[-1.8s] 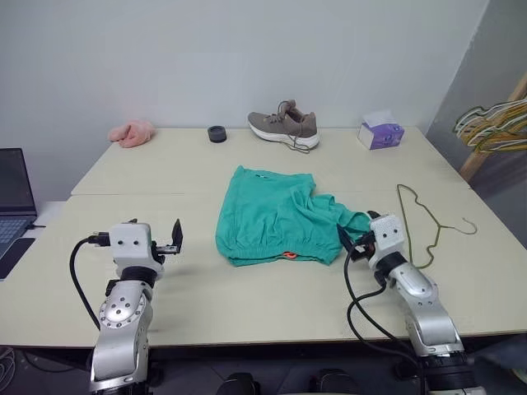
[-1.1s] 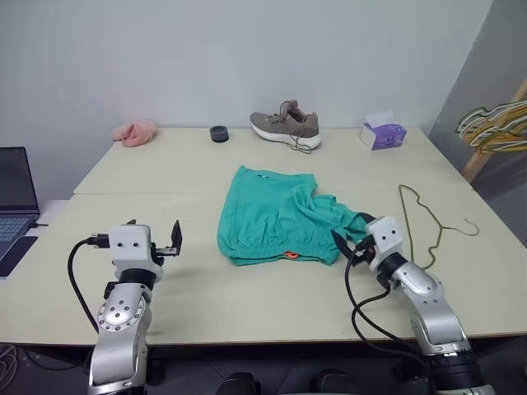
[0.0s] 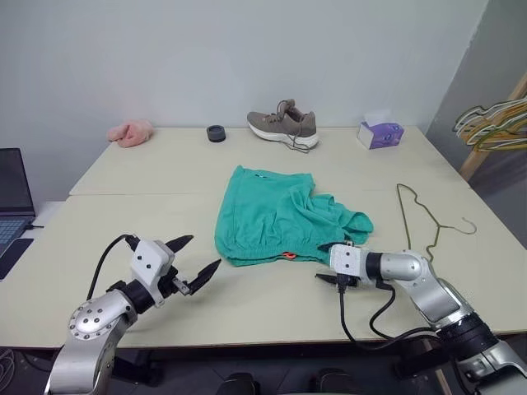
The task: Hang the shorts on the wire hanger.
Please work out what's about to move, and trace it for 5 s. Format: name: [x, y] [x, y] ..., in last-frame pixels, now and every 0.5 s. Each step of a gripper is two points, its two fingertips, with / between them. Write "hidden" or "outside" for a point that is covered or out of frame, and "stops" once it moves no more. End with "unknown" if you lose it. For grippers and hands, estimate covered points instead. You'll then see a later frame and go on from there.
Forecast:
teal shorts: [282, 218] [291, 210] [300, 202] [308, 196] [305, 194] [299, 197] [295, 202] [291, 205] [289, 214] [301, 232] [306, 234]
green wire hanger: [426, 225] [421, 224] [416, 222] [413, 221] [411, 220] [408, 220] [404, 218] [398, 216] [393, 214] [404, 216] [408, 216]
left gripper: [194, 235]/[221, 259] [199, 236]/[226, 260] [204, 236]/[230, 260] [208, 236]/[234, 260] [208, 230]/[234, 255] [207, 213]/[231, 239] [206, 211]/[223, 232] [206, 223]/[214, 234] [203, 253]/[204, 256] [205, 275]/[206, 277] [222, 253]/[228, 293]
right gripper: [315, 275]/[317, 247] [320, 275]/[319, 243] [326, 274]/[321, 239] [326, 270]/[320, 233] [316, 251]/[315, 233] [313, 240]/[313, 233] [315, 238]/[315, 231] [322, 239]/[322, 232] [334, 255]/[333, 248] [350, 268]/[348, 259] [344, 266]/[343, 256]

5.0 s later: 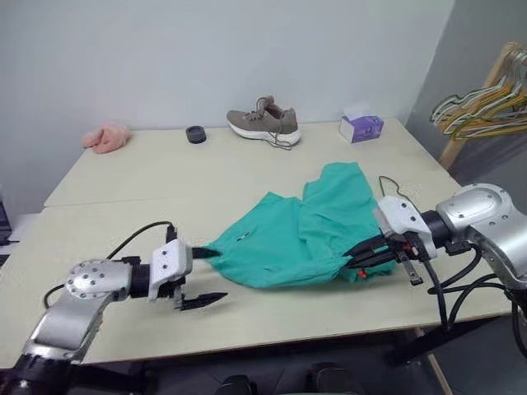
teal shorts: [306, 234] [306, 233] [304, 230] [292, 242] [270, 137] [249, 166] [248, 244] [252, 261] [251, 268] [249, 268] [246, 270]
green wire hanger: [408, 216] [402, 215] [398, 214] [398, 214] [391, 205] [383, 203] [393, 212] [401, 216] stops
left gripper: [222, 253]/[228, 293] [233, 249]/[241, 283] [234, 266]/[238, 277] [211, 293]/[216, 298] [190, 124]/[194, 129] [192, 186]/[195, 191] [199, 317]/[202, 321] [206, 329]/[210, 346] [214, 311]/[215, 341] [228, 244]/[237, 278] [236, 217]/[248, 252]
right gripper: [344, 266]/[343, 256] [342, 254]/[343, 244] [339, 247]/[341, 236] [351, 263]/[351, 254] [327, 117]/[327, 110] [304, 150]/[304, 145] [317, 258]/[315, 254] [334, 294]/[326, 280] [356, 296]/[342, 269] [383, 249]/[377, 230] [393, 238]/[398, 225]

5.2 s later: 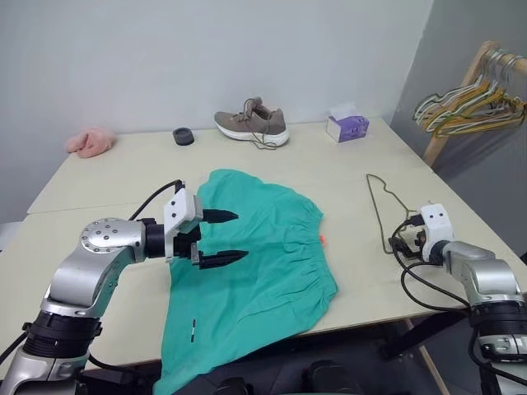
green wire hanger: [396, 214] [394, 219] [380, 194] [310, 189] [268, 197] [261, 201] [254, 204] [260, 208] [281, 213] [293, 213] [295, 217]
left gripper: [239, 216]/[249, 252] [240, 216]/[250, 253] [232, 198]/[247, 231] [209, 179]/[228, 200] [217, 217]/[231, 238] [224, 229]/[233, 244] [230, 241]/[235, 249] [235, 245]/[238, 253] [242, 245]/[244, 257] [249, 240]/[249, 251] [251, 241]/[250, 251]
right gripper: [392, 244]/[403, 232] [400, 250]/[401, 243] [394, 218]/[395, 213] [355, 200]/[354, 196] [321, 200]/[320, 197] [315, 208]/[313, 197] [309, 216]/[306, 198] [316, 221]/[317, 187] [333, 219]/[341, 186] [334, 252]/[337, 222] [333, 254]/[336, 243]

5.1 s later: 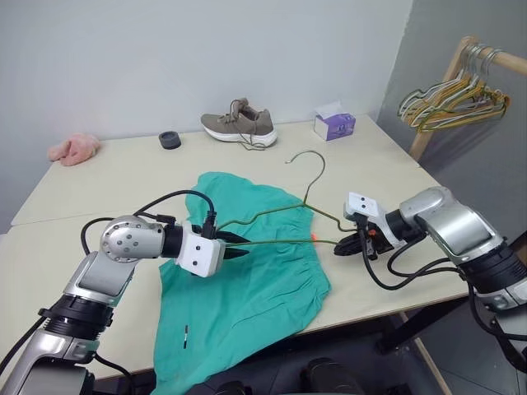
green wire hanger: [296, 218] [295, 217] [304, 212] [342, 205] [373, 231] [367, 233] [365, 235] [352, 227] [337, 228] [316, 199] [285, 208]
left gripper: [251, 242]/[249, 252] [247, 238]/[248, 256] [238, 230]/[243, 258] [211, 221]/[225, 245] [212, 238]/[226, 259] [215, 237]/[230, 257] [204, 232]/[221, 248] [203, 234]/[221, 250] [202, 236]/[221, 254] [202, 219]/[221, 240] [198, 171]/[216, 202]
right gripper: [333, 253]/[336, 246] [334, 251]/[336, 245] [342, 246]/[343, 242] [373, 247]/[374, 243] [404, 284]/[405, 280] [395, 288]/[397, 284] [392, 293]/[394, 290] [375, 285]/[376, 282] [355, 286]/[357, 282] [331, 250]/[333, 247] [327, 238]/[329, 234]

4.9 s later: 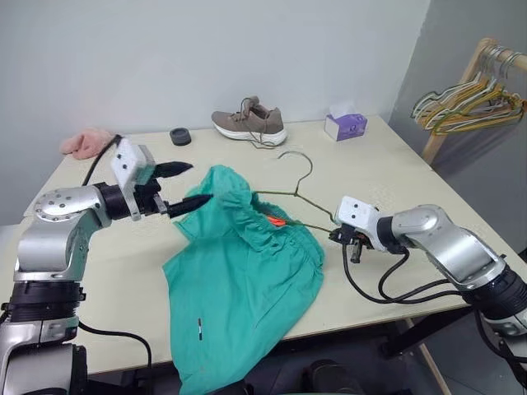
teal shorts: [236, 273] [234, 278] [232, 279] [231, 280] [231, 279] [230, 279] [234, 281] [260, 280] [261, 282] stops
green wire hanger: [287, 206] [274, 218] [269, 227] [266, 221] [266, 209] [263, 200] [263, 196] [262, 188] [260, 208] [260, 215] [264, 224]
left gripper: [194, 165]/[214, 195] [216, 194]/[224, 228] [212, 215]/[223, 237] [223, 238]/[229, 242] [222, 236]/[226, 240] [220, 233]/[222, 236] [219, 230]/[222, 233] [217, 233]/[220, 236] [204, 249]/[206, 252] [202, 249]/[204, 253] [205, 253]/[207, 256]
right gripper: [329, 238]/[330, 234] [323, 239]/[324, 235] [319, 239]/[319, 235] [317, 241]/[320, 230] [309, 255]/[318, 237] [298, 265]/[311, 246] [298, 256]/[301, 253] [318, 231]/[320, 228] [318, 232]/[319, 230] [320, 233]/[322, 229] [319, 238]/[320, 226]

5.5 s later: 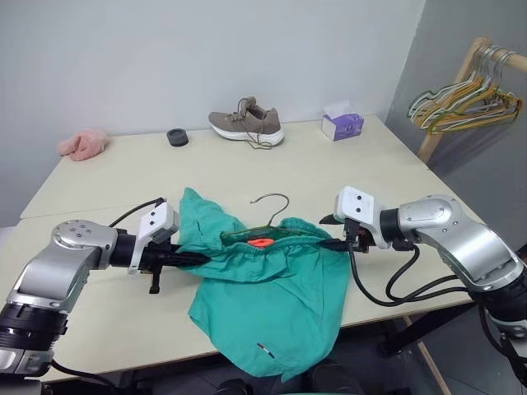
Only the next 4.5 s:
teal shorts: [265, 285] [265, 286] [266, 286] [269, 281] [328, 263] [436, 252] [500, 230] [505, 248] [509, 251] [514, 254]
green wire hanger: [268, 233] [271, 235] [271, 235] [279, 224] [377, 199] [490, 212] hidden hidden hidden hidden
left gripper: [208, 257]/[211, 260] [214, 258]/[217, 260] [215, 255]/[217, 258] [202, 222]/[216, 241] [225, 213]/[240, 238] [309, 187]/[326, 219] [345, 160]/[365, 197] [350, 148]/[371, 187] [337, 154]/[358, 191] [324, 159]/[344, 195]
right gripper: [317, 243]/[319, 222] [327, 252]/[332, 230] [308, 250]/[311, 246] [316, 255]/[319, 252] [390, 253]/[393, 249] [494, 276]/[496, 272] outside outside outside outside

